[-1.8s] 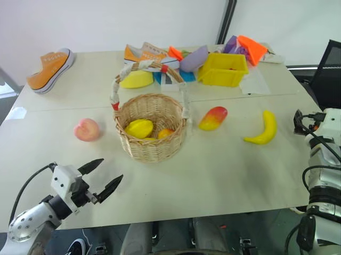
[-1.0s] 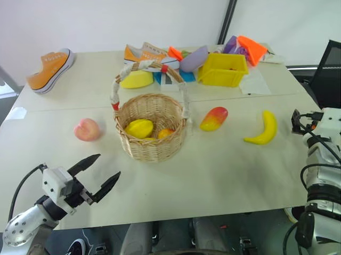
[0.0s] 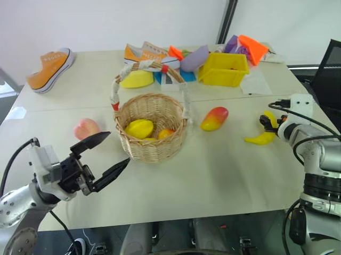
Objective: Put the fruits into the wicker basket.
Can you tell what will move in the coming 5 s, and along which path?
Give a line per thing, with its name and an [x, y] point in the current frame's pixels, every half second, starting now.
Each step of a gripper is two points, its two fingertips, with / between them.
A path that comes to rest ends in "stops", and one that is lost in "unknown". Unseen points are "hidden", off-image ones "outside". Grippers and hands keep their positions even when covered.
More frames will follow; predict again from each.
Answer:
yellow banana: [266, 131] [266, 131] [268, 128] [279, 112] [239, 114] [185, 129] [156, 112] [148, 114] [148, 116] [152, 116] [152, 116]
pink peach: [86, 130] [86, 130] [86, 130] [86, 130] [86, 130] [86, 130] [86, 130] [81, 132] [79, 132] [82, 131] [85, 130]
wicker basket: [151, 120] [151, 120] [151, 120] [151, 120] [151, 120] [151, 120] [149, 122] [144, 121] stops
left gripper: [111, 132]/[131, 158] [119, 138]/[135, 162] [120, 137]/[137, 162] [119, 136]/[136, 161] [116, 137]/[132, 161] [99, 139]/[117, 160] [95, 134]/[115, 154] [98, 132]/[118, 152] [101, 132]/[120, 152] [104, 135]/[123, 155] [108, 135]/[126, 156]
right gripper: [262, 116]/[287, 115] [258, 117]/[282, 115] [262, 121]/[281, 119] [274, 112]/[289, 108] [233, 113]/[247, 105] [178, 130]/[186, 115] [150, 114]/[160, 101] [136, 117]/[152, 98] [152, 126]/[165, 102] [194, 130]/[209, 110] [210, 124]/[231, 112]

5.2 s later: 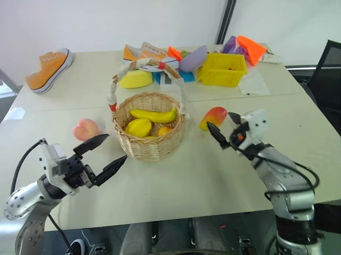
red and yellow mango: [214, 118] [214, 118] [214, 119] [214, 121] [216, 119] [213, 114] [175, 121] [146, 116] [148, 124] stops
left gripper: [109, 134]/[127, 155] [111, 139]/[128, 163] [115, 135]/[132, 160] [115, 133]/[132, 159] [116, 134]/[133, 159] [110, 136]/[127, 158] [101, 135]/[119, 155] [98, 134]/[116, 153] [100, 135]/[118, 153] [66, 120]/[93, 129] [57, 120]/[84, 122]
right gripper: [207, 122]/[228, 112] [202, 112]/[224, 105] [203, 113]/[225, 109] [205, 117]/[225, 113] [208, 120]/[227, 114] [201, 122]/[219, 108] [164, 134]/[179, 110] [134, 123]/[150, 102] [134, 121]/[148, 98] [185, 150]/[189, 120] [188, 150]/[193, 120]

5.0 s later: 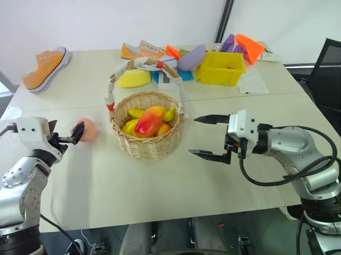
yellow banana: [152, 116] [152, 116] [152, 116] [152, 116] [152, 116] [152, 116] [152, 116] [152, 116] [154, 116] [176, 108] [221, 102]
red and yellow mango: [148, 122] [148, 122] [148, 122] [148, 122] [148, 122] [152, 122] [150, 119] [150, 119] [151, 119] [176, 111] [220, 106]
pink peach: [84, 130] [85, 129] [97, 124] [121, 115] [145, 103] [153, 106] [159, 98] [163, 100] [165, 99] [191, 92] [238, 87]
wicker basket: [145, 120] [145, 120] [145, 120] [145, 120] [145, 120] [145, 120] [145, 120] [145, 120] [147, 117] [174, 109] [222, 105]
left gripper: [57, 120]/[84, 122] [71, 122]/[95, 124] [87, 119]/[110, 124] [110, 108]/[133, 117] [134, 96]/[157, 107] [134, 96]/[155, 112] [104, 108]/[125, 127] [60, 125]/[83, 145] [67, 126]/[89, 145] [87, 118]/[107, 137] [121, 112]/[137, 130]
right gripper: [188, 150]/[193, 120] [186, 150]/[192, 120] [186, 147]/[192, 117] [187, 141]/[194, 111] [188, 136]/[197, 107] [187, 125]/[199, 99] [185, 117]/[199, 94] [170, 105]/[188, 89] [178, 97]/[186, 94] [208, 89]/[218, 86] [258, 86]/[270, 83]

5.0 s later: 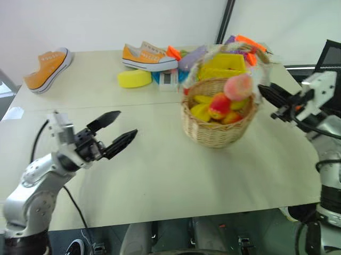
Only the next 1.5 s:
yellow banana: [221, 102] [250, 108] [251, 112] [249, 111]
red and yellow mango: [220, 106] [247, 112] [251, 114] [251, 114]
pink peach: [238, 87] [271, 97] [274, 103] [274, 103]
wicker basket: [222, 105] [251, 109] [255, 112] [255, 112]
left gripper: [121, 112]/[137, 130] [149, 115]/[161, 135] [148, 117]/[160, 137] [127, 117]/[143, 134]
right gripper: [258, 86]/[270, 83] [291, 97]/[303, 96] [280, 109]/[312, 103] [226, 128]/[251, 109]

